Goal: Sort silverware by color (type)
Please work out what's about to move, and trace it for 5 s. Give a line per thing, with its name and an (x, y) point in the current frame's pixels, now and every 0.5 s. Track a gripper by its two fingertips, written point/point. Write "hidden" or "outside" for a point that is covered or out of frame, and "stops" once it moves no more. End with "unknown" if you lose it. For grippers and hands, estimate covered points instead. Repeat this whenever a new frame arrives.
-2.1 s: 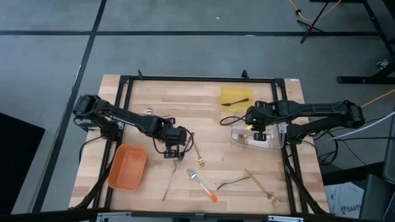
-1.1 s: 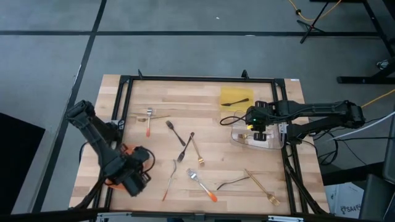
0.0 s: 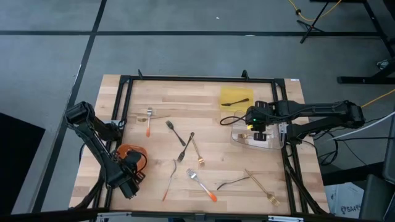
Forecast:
robot's left gripper: (131, 165)/(131, 165) (133, 165)/(133, 165) (133, 165)/(134, 165) (132, 164)/(134, 166) (129, 167)/(131, 169) (151, 162)/(152, 165) (169, 150)/(170, 153) (180, 140)/(181, 143) (181, 135)/(182, 138) stops
robot's right gripper: (252, 126)/(252, 121) (252, 126)/(252, 121) (252, 126)/(252, 121) (252, 126)/(252, 121) (252, 125)/(252, 121) (246, 125)/(246, 121) (242, 148)/(241, 143) (242, 179)/(239, 173) (240, 183)/(237, 178) stops

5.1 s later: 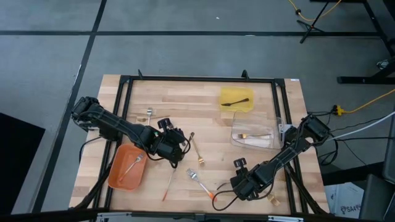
black fork: (233, 183) (233, 183) (233, 183) (233, 183) (231, 179) (232, 163) (233, 135) (233, 109) (236, 100) stops
robot's right gripper: (239, 182)/(238, 177) (240, 182)/(238, 177) (239, 180)/(239, 179) (238, 180)/(238, 179) (236, 177)/(236, 177) (241, 158)/(241, 158) (242, 132)/(242, 132) (246, 105)/(246, 105) (243, 98)/(243, 97) (242, 96)/(242, 96) (240, 100)/(240, 100)

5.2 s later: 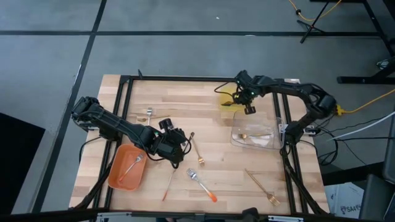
robot's left gripper: (182, 136)/(183, 139) (182, 136)/(183, 139) (182, 136)/(183, 139) (182, 136)/(183, 139) (182, 136)/(183, 139) (182, 137)/(183, 139) (178, 152)/(180, 154) (173, 167)/(175, 169) (171, 175)/(173, 177) stops

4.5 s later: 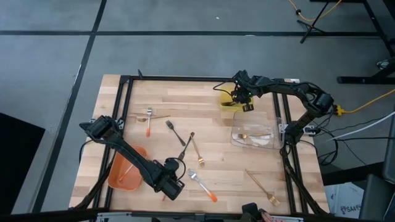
robot's left gripper: (171, 176)/(173, 178) (171, 175)/(173, 177) (171, 176)/(173, 178) (172, 177)/(173, 178) (172, 177)/(172, 177) (171, 178)/(171, 178) (170, 170)/(171, 170) (151, 158)/(151, 158) (140, 160)/(141, 160) (133, 164)/(133, 164) (136, 166)/(136, 166)
robot's right gripper: (240, 99)/(239, 96) (240, 99)/(239, 96) (240, 99)/(239, 96) (241, 98)/(240, 95) (242, 94)/(241, 91) (243, 93)/(243, 89) (236, 108)/(235, 104) (233, 127)/(232, 123) (235, 140)/(233, 136) (237, 149)/(236, 145) (237, 150)/(236, 145)

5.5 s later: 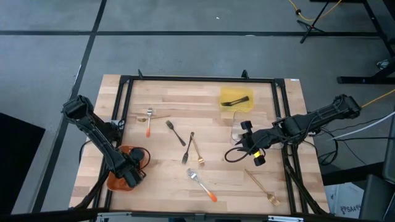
robot's left gripper: (131, 169)/(132, 169) (131, 168)/(132, 169) (130, 167)/(132, 169) (130, 169)/(132, 172) (131, 171)/(134, 173) (139, 165)/(142, 168) (140, 165)/(142, 167) (141, 164)/(144, 166) stops
robot's right gripper: (237, 150)/(236, 145) (237, 150)/(236, 145) (237, 150)/(236, 145) (237, 150)/(236, 146) (241, 158)/(239, 154) (249, 175)/(246, 172) (263, 178)/(259, 177) (266, 184)/(262, 183) (265, 189)/(261, 189) stops

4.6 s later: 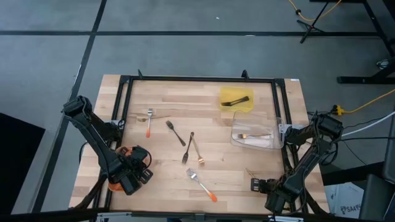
gold fork: (262, 187) (262, 186) (262, 183) (257, 179) (252, 173) (248, 164) (251, 152) (259, 138) (263, 129) (260, 128) (256, 127)
robot's right gripper: (265, 189)/(261, 188) (264, 188)/(260, 187) (260, 187)/(260, 187) (255, 184)/(255, 184) (249, 177)/(249, 177) (244, 168)/(244, 168) (248, 153)/(248, 153) (257, 138)/(257, 138) (260, 129)/(260, 129) (256, 133)/(256, 133) (253, 128)/(253, 128)

